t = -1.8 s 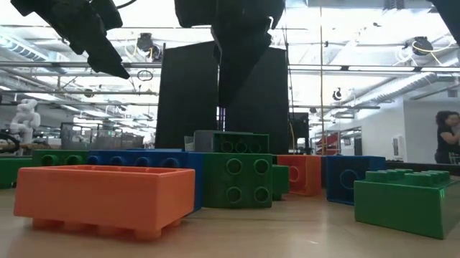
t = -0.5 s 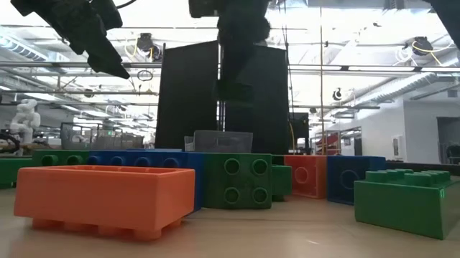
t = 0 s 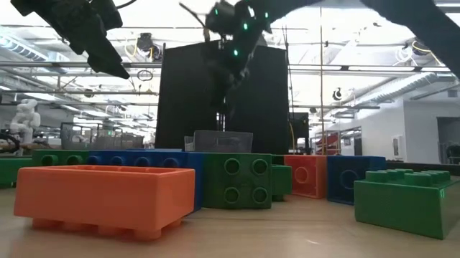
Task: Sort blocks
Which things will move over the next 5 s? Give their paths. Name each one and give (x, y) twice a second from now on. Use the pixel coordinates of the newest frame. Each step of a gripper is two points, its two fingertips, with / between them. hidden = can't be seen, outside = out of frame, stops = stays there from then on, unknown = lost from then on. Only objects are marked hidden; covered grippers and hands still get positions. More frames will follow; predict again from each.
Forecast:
long green block: (225, 109) (224, 127) hidden hidden hidden hidden hidden hidden hidden hidden hidden
long green block: (408, 203) (408, 203) (408, 203) (408, 203) (408, 203) (408, 203) (408, 203) (408, 203) (408, 203) (401, 199) (395, 195)
square blue block: (356, 180) (356, 180) (356, 180) (356, 180) (356, 180) (356, 180) (356, 180) (356, 180) (356, 180) (351, 179) (346, 179)
robot's right gripper: (213, 103)/(214, 103) (214, 119)/(217, 119) (205, 97)/(208, 101) (198, 130)/(199, 131) (198, 134)/(198, 135) (218, 96)/(218, 98) (297, 132)/(295, 133) (370, 104)/(354, 108) (422, 83)/(329, 110) outside/(362, 188) (455, 231)/(395, 215)

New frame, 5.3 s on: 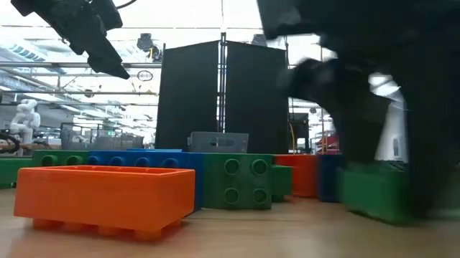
long green block: (392, 193) (241, 30) (232, 89) (224, 136) hidden hidden hidden hidden hidden hidden hidden
square blue block: (344, 178) (318, 178) stops
long blue block: hidden hidden hidden hidden hidden hidden hidden hidden (262, 150) (174, 63) hidden
robot's right gripper: (396, 199)/(359, 190) (222, 32)/(219, 28) (220, 90)/(223, 89) (210, 130)/(214, 128) (208, 106)/(211, 106) (246, 65)/(241, 75) (281, 143)/(275, 146) (268, 165)/(262, 166) (264, 169)/(262, 169) (176, 70)/(177, 72) outside

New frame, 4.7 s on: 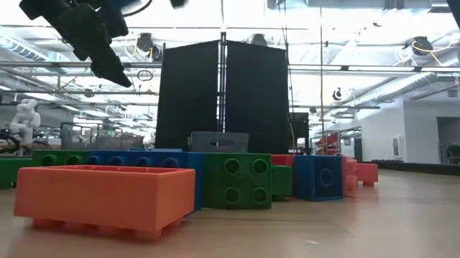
blue plastic bin: (155, 158) (155, 158) (155, 158) (155, 158) (156, 158) (158, 158) (161, 158) (172, 158) (180, 158) stops
robot's right gripper: outside outside outside outside outside outside outside (43, 137)/(55, 140) (93, 131)/(109, 133) (121, 153)/(139, 152) (109, 150)/(129, 151)

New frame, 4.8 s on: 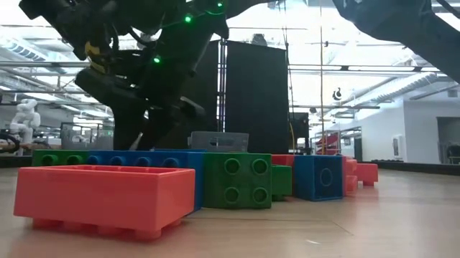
robot's left gripper: (128, 86)/(121, 71) (128, 86)/(121, 71) (128, 86)/(121, 71) (130, 84)/(123, 69) (133, 65)/(122, 45) outside outside outside outside outside outside
robot's right gripper: (116, 154)/(136, 154) (105, 169)/(128, 169) (120, 195)/(136, 194) (120, 157)/(128, 157) outside outside outside outside outside outside outside

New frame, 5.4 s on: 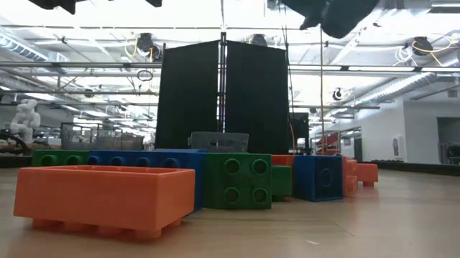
robot's left gripper: outside outside outside outside outside outside outside outside (189, 13)/(188, 9) (79, 50)/(71, 40) outside

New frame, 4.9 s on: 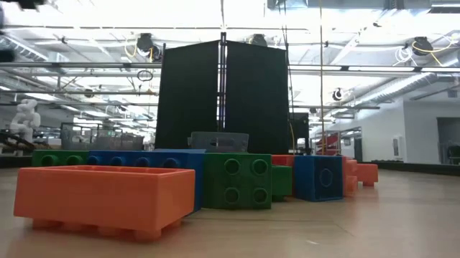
robot's left gripper: outside outside outside outside outside outside outside outside (39, 11)/outside outside outside
robot's right gripper: outside outside (244, 3)/(241, 22) (233, 129)/(246, 132) (227, 148)/(242, 146) (232, 162)/(248, 160) (225, 160)/(242, 160) (227, 172)/(244, 172) (233, 171)/(240, 170) (195, 72)/(202, 76) outside

